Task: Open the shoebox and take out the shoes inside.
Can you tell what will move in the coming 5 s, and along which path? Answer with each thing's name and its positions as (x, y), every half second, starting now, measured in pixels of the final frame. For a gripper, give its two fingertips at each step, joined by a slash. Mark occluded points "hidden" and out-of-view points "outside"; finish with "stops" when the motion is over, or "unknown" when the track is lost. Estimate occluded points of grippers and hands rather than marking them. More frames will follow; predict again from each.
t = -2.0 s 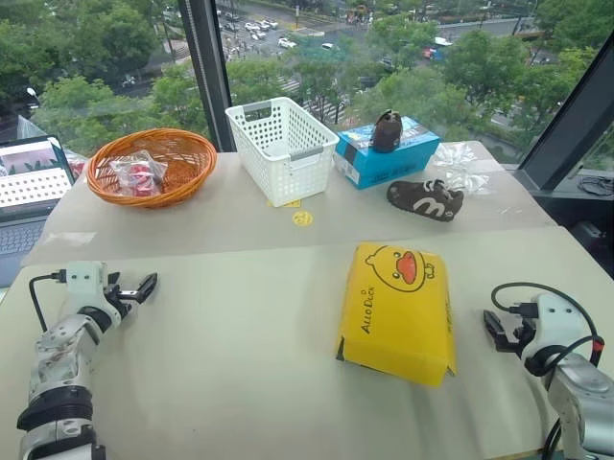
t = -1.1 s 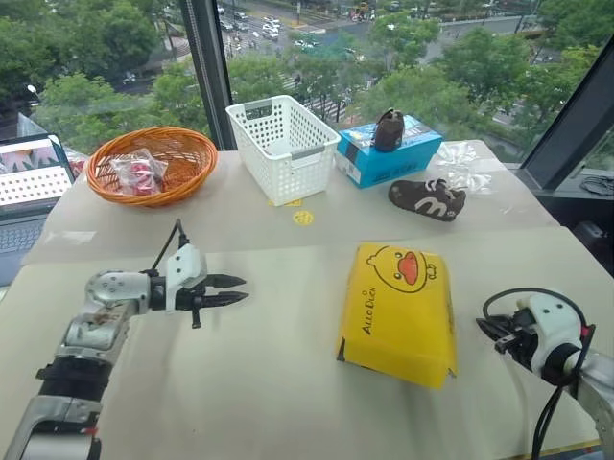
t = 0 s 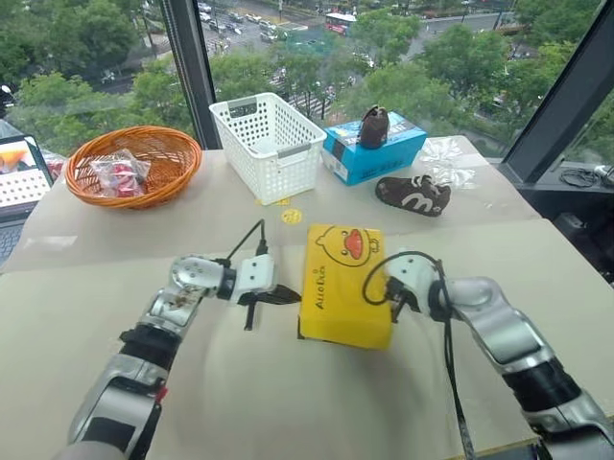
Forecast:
yellow and black shoebox: (345, 287) (308, 286) (292, 281) (289, 280) (274, 275) (261, 271) (246, 275) (246, 275) (247, 274) (250, 273) (245, 269)
green shoe with white sole: hidden hidden hidden hidden hidden (277, 284) (277, 284) (277, 284) (278, 283) (280, 282) (271, 267)
green shoe with white sole: hidden hidden hidden hidden hidden (256, 271) (256, 271) (256, 271) (257, 270) (257, 267) (248, 254)
left gripper: (301, 297)/(301, 300) (263, 302)/(263, 305) (221, 299)/(221, 302) (185, 317)/(185, 320) (198, 310)/(198, 313) (195, 316)/(195, 319) (185, 341)/(186, 345) (200, 332)/(200, 336) (202, 330)/(202, 334) (204, 327)/(204, 330) (205, 323)/(206, 327)
right gripper: (378, 289)/(379, 287) (340, 287)/(341, 284) (339, 291)/(340, 288) (348, 291)/(349, 288) (302, 280)/(303, 277) (259, 232)/(260, 229) (203, 228)/(203, 220) (265, 288)/(256, 258) (268, 299)/(258, 270) (271, 303)/(261, 280) (267, 281)/(259, 261)

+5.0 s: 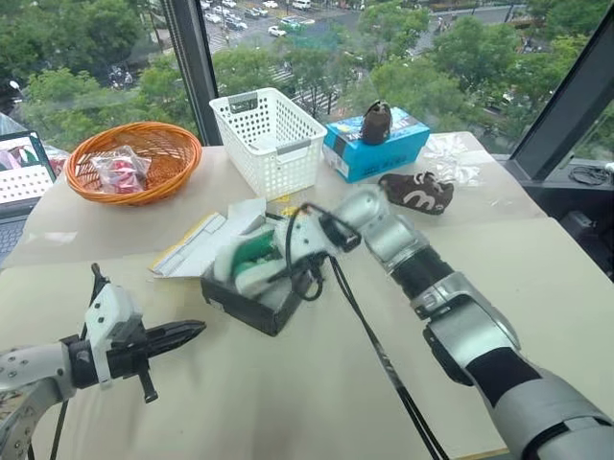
yellow and black shoebox: (245, 269) (247, 270) (247, 270) (247, 270) (247, 270) (247, 270) (247, 270) (246, 271) (239, 270) (224, 257) (224, 255)
green shoe with white sole: (271, 267) (256, 216) (390, 222) (405, 253) (399, 261) (405, 263) stops
green shoe with white sole: (248, 254) (257, 270) (257, 270) (257, 270) (257, 270) (257, 270) (257, 270) (257, 270) (254, 265) (254, 251) (256, 266)
left gripper: (205, 323)/(206, 327) (208, 323)/(209, 327) (209, 324)/(209, 328) (215, 323)/(216, 327) (215, 323)/(216, 327) (214, 322)/(214, 326) (212, 326)/(212, 330) (211, 326)/(212, 330) (213, 322)/(214, 326) (214, 320)/(214, 324) (186, 322)/(187, 326)
right gripper: (267, 281)/(259, 261) (249, 233)/(259, 204) (373, 238)/(387, 220) (375, 274)/(397, 256) (344, 309)/(367, 274) (272, 281)/(261, 234) (264, 287)/(249, 248) (261, 287)/(249, 258) (259, 271)/(253, 256) (259, 247)/(259, 232) (260, 268)/(255, 255)

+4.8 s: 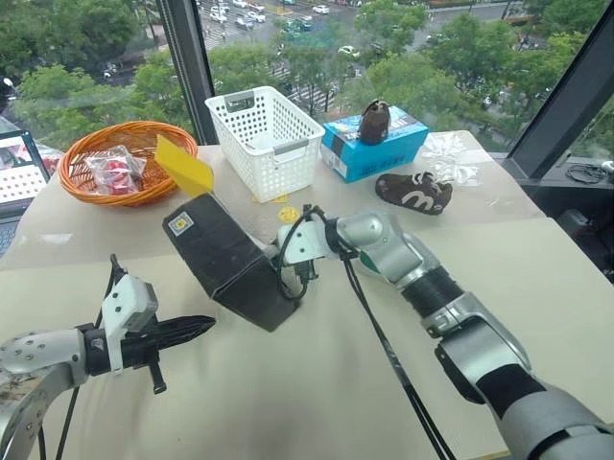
yellow and black shoebox: (230, 253) (215, 259) (182, 309) (175, 326) (173, 333) (176, 332) (182, 328) (191, 324) stops
green shoe with white sole: (261, 264) (248, 268) (208, 285) (209, 275) (227, 236) (334, 261) (383, 295) (403, 306) (412, 306) stops
left gripper: (215, 318)/(215, 322) (143, 328)/(144, 332) (125, 321)/(126, 326) (95, 337)/(96, 341) (130, 350)/(131, 353) (175, 329)/(176, 333) (189, 322)/(190, 326) (195, 322)/(196, 326) (200, 320)/(200, 324) (173, 271)/(174, 275) (118, 226)/(122, 230)
right gripper: (266, 267)/(261, 254) (252, 269)/(247, 256) (218, 277)/(210, 263) (219, 269)/(212, 254) (236, 229)/(230, 212) (340, 252)/(342, 236) (383, 287)/(388, 273) (397, 299)/(404, 287) (412, 293)/(424, 270) (399, 239)/(411, 214) (416, 210)/(451, 192)

